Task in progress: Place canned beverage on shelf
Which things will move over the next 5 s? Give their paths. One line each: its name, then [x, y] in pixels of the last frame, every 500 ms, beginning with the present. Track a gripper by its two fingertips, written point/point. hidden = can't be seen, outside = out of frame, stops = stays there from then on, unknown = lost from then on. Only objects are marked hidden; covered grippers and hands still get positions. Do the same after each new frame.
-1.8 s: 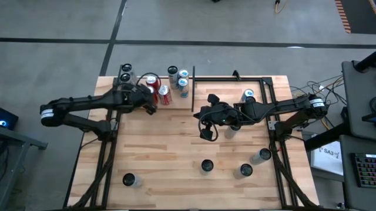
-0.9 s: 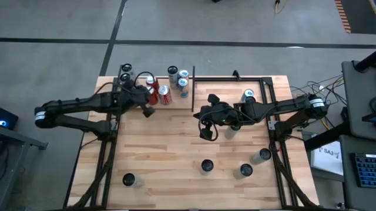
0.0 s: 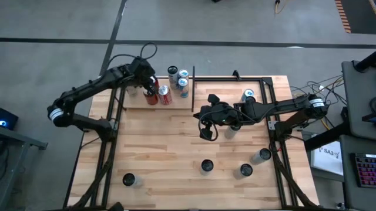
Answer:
robot's left gripper: [152, 80]/[152, 80] [148, 82]/[148, 82] [150, 83]/[150, 83] [148, 82]/[148, 82] [147, 81]/[147, 81] [150, 89]/[150, 89] [148, 94]/[148, 94] [142, 92]/[142, 92] stops
robot's right gripper: [193, 116]/[193, 116] [193, 116]/[193, 116] [193, 116]/[193, 116] [193, 116]/[193, 116] [191, 114]/[191, 114] [172, 103]/[172, 103] [163, 92]/[163, 92] [167, 87]/[167, 87] [165, 91]/[165, 91] [165, 93]/[165, 93] [162, 94]/[162, 94]

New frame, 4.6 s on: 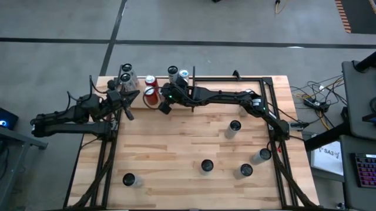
robot's left gripper: [140, 91]/[140, 91] [140, 91]/[140, 91] [140, 91]/[140, 91] [140, 91]/[140, 91] [140, 90]/[140, 90] [142, 92]/[142, 92] [152, 106]/[152, 106] [159, 129]/[159, 129] [162, 129]/[162, 129] [161, 125]/[161, 125] [162, 114]/[162, 114]
robot's right gripper: [165, 93]/[165, 93] [164, 91]/[164, 91] [168, 89]/[168, 89] [165, 92]/[165, 92] [164, 92]/[164, 92] [164, 90]/[164, 90] [171, 103]/[171, 103] [196, 109]/[196, 109] [220, 120]/[220, 120] [219, 121]/[219, 121] [229, 124]/[236, 118]

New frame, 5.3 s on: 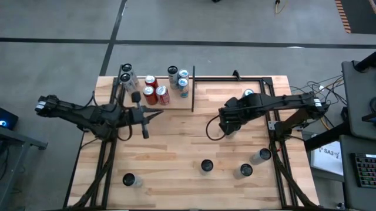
silver can with black top: [233, 130] [233, 130] [233, 130] [225, 126] [209, 118] [198, 116] [187, 113] [180, 111] stops
robot's left gripper: [163, 110]/[163, 110] [166, 111]/[166, 111] [167, 110]/[167, 110] [168, 111]/[168, 111] [170, 111]/[170, 113] [175, 113]/[177, 123] [177, 110]/[181, 121] [176, 106]/[181, 117] [174, 103]/[181, 114] [174, 102]/[183, 116] [176, 105]/[181, 114]
robot's right gripper: [229, 124]/[240, 116] [229, 129]/[239, 121] [228, 133]/[238, 125] [228, 131]/[235, 125] [209, 119]/[215, 113] [191, 117]/[196, 109] [184, 116]/[189, 108] [182, 116]/[186, 108] [180, 114]/[185, 106] stops

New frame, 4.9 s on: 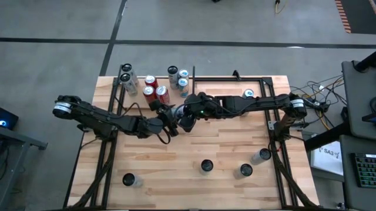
silver can with black top: [180, 112] [175, 111] [165, 125] [163, 130] [164, 129] [167, 127] [173, 123] [178, 120] [180, 119] [180, 119] [172, 112]
robot's left gripper: [176, 105]/[181, 114] [172, 106]/[177, 115] [170, 121]/[171, 133] [168, 126]/[169, 137] [169, 126]/[169, 137] [166, 121]/[167, 138] [164, 111]/[168, 127] [170, 109]/[177, 124] [175, 109]/[182, 124] [176, 110]/[182, 121] [171, 107]/[176, 117]
robot's right gripper: [178, 114]/[183, 107] [179, 114]/[185, 100] [182, 129]/[182, 113] [167, 139]/[166, 122] [158, 136]/[158, 124] [164, 130]/[166, 118] [174, 120]/[177, 110] [174, 119]/[178, 110] [174, 119]/[178, 110] [174, 120]/[178, 110] [174, 121]/[179, 107]

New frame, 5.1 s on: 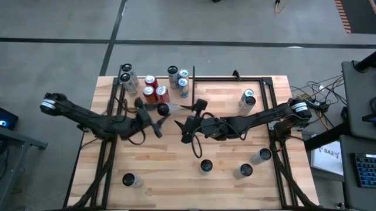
silver can with black top: [169, 109] [136, 101] [133, 100] [132, 99] [132, 98] [133, 97] [133, 97] hidden hidden hidden hidden
robot's left gripper: [164, 103]/[170, 112] [133, 92]/[140, 99] [129, 91]/[137, 97] [128, 92]/[136, 96] [127, 90]/[136, 93] [127, 91]/[136, 93] [129, 91]/[138, 93] [128, 90]/[138, 92] [128, 90]/[139, 92] [128, 90]/[139, 92] [126, 88]/[138, 90]

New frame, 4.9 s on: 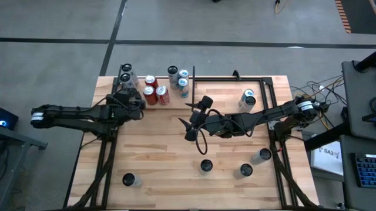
robot's left gripper: [126, 89]/[138, 91] [124, 87]/[136, 89] [123, 87]/[136, 88] [122, 82]/[135, 84] [128, 83]/[139, 91] [121, 92]/[127, 96] [129, 93]/[129, 93] [132, 90]/[132, 90] [134, 89]/[134, 89] stops

